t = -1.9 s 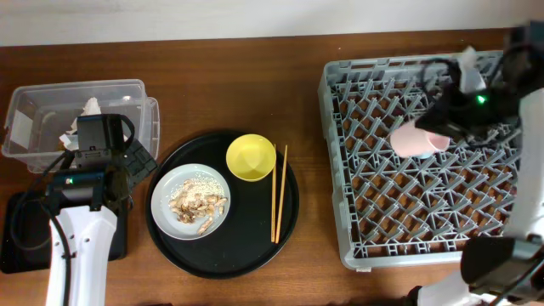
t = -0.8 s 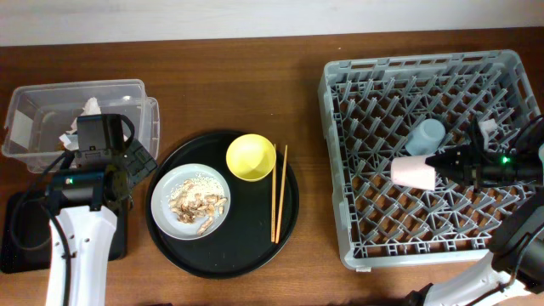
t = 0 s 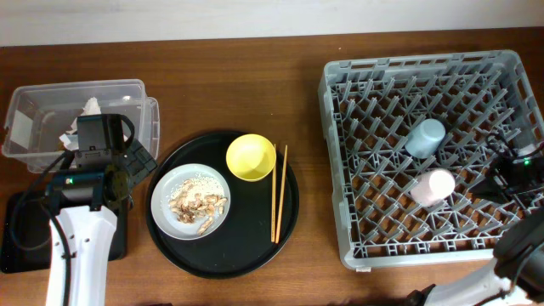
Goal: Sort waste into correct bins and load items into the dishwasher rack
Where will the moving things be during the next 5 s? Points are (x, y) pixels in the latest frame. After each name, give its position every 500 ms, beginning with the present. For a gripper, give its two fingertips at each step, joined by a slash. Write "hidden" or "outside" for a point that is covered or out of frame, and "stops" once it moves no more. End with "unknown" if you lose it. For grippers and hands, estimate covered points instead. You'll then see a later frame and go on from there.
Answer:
wooden chopstick: (281, 194) (281, 194) (281, 194) (281, 194) (281, 194) (281, 194) (290, 185) (335, 138) (393, 116) (392, 135) (388, 140)
robot's right gripper: (472, 191)/(474, 194) (426, 143)/(450, 153) (305, 169)/(322, 168) (285, 182)/(299, 182) (277, 189)/(288, 190) (281, 191)/(288, 192) (280, 193)/(282, 193) (317, 148)/(318, 148) (397, 110)/(397, 110) (387, 123)/(409, 121) (390, 113)/(404, 114)

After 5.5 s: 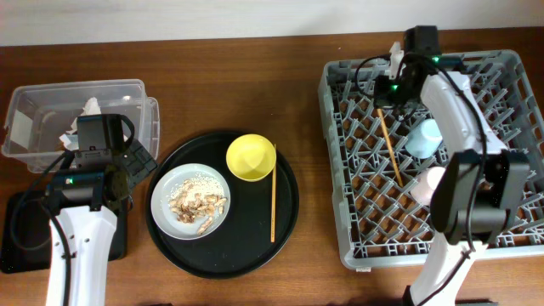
robot's right gripper: (381, 100)/(381, 100) (381, 96)/(381, 96) (373, 97)/(373, 97) (369, 97)/(369, 97) (368, 97)/(368, 97) (372, 100)/(372, 100) (384, 95)/(385, 95) (374, 93)/(374, 93) (372, 93)/(373, 93) (387, 103)/(388, 103) (326, 125)/(344, 123)

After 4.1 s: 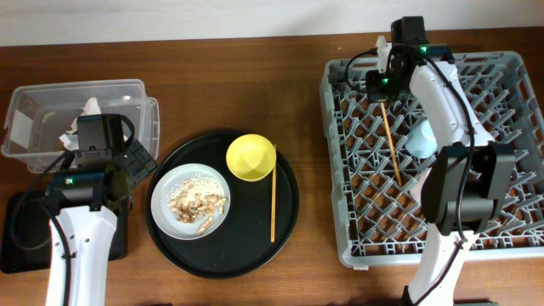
wooden chopstick: (390, 140) hidden hidden (377, 137) stops
wooden chopstick: (274, 193) (274, 193) (274, 193) (274, 193) (274, 193) (299, 170) (330, 141) (370, 115) (407, 115) (393, 132) (390, 135)
yellow bowl: (251, 157) (251, 157) (251, 157) (251, 157) (251, 157) (247, 158) (243, 158) stops
robot's right gripper: (376, 93)/(376, 93) (390, 103)/(390, 103) (288, 152)/(324, 144) (257, 189)/(277, 186) (267, 198)/(284, 197) (268, 200)/(280, 199) (280, 195)/(281, 195) (388, 112)/(389, 112) (400, 119)/(401, 119) (384, 129)/(401, 129) (283, 132)/(302, 126)

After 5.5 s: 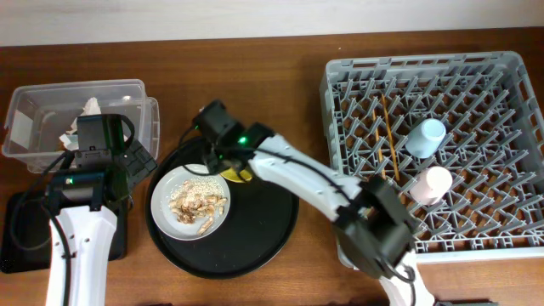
yellow bowl: (239, 158) (239, 158) (240, 156) (312, 132) (425, 83) (407, 66) (400, 71) (413, 81) (423, 90) stops
robot's right gripper: (210, 158)/(228, 150) (214, 160)/(226, 157) (221, 163)/(221, 162) (272, 107)/(273, 107) (428, 76)/(428, 76) (396, 50)/(396, 50) (409, 59)/(409, 59) (425, 62)/(427, 69) (495, 70)/(502, 79) (410, 81)/(410, 81) (435, 93)/(435, 93)

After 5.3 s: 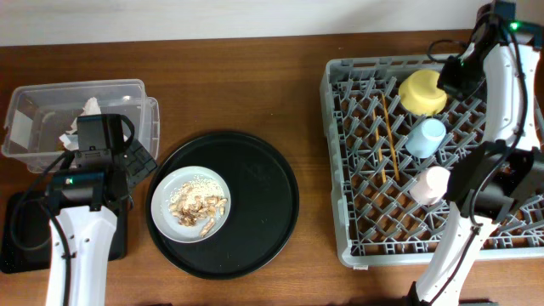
pale gray plate: (190, 205) (190, 205) (190, 205) (190, 205) (190, 205) (190, 205) (192, 204) (191, 203) (177, 194) (135, 185) (93, 195)
rice and food scraps: (197, 205) (197, 205) (197, 205) (197, 205) (197, 205) (197, 205) (198, 205) (197, 206) (184, 198) (142, 189) (100, 194)
robot's left gripper: (97, 190)/(137, 159) (97, 190)/(137, 159) (97, 190)/(137, 159) (111, 188)/(149, 158) (212, 193)/(252, 182) (224, 185)/(243, 184) (225, 190)/(238, 187) (229, 189)/(229, 189) (216, 185)/(216, 185) (165, 160)/(165, 160) (121, 169)/(121, 169)
robot's right gripper: (447, 94)/(448, 94) (298, 98)/(333, 95) (333, 99)/(378, 96) (430, 90)/(478, 97) (441, 91)/(488, 99) stops

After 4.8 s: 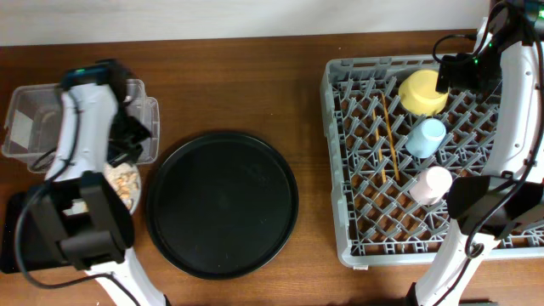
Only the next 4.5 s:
pale gray plate: (100, 183) (89, 200) (77, 197) (55, 190) (58, 194) (64, 196) (103, 182) (162, 187) (224, 197) (249, 201)
rice and food scraps: (109, 185) (91, 204) (78, 217) (70, 227) stops
robot's left gripper: (134, 165)/(134, 165) (110, 168)/(110, 168) (71, 160)/(71, 160) (26, 163)/(26, 163) (21, 164)/(21, 164) (32, 169)/(32, 169) (71, 146)/(71, 146) (239, 168)/(239, 168) (275, 195)/(279, 195) (246, 177)/(258, 176)
robot's right gripper: (441, 91)/(488, 99) (441, 91)/(488, 99) (441, 91)/(488, 99) (441, 91)/(488, 99) (441, 91)/(488, 99) (441, 91)/(489, 99) (441, 91)/(488, 99) (441, 91)/(488, 99) (441, 91)/(489, 99) (399, 75)/(434, 92)

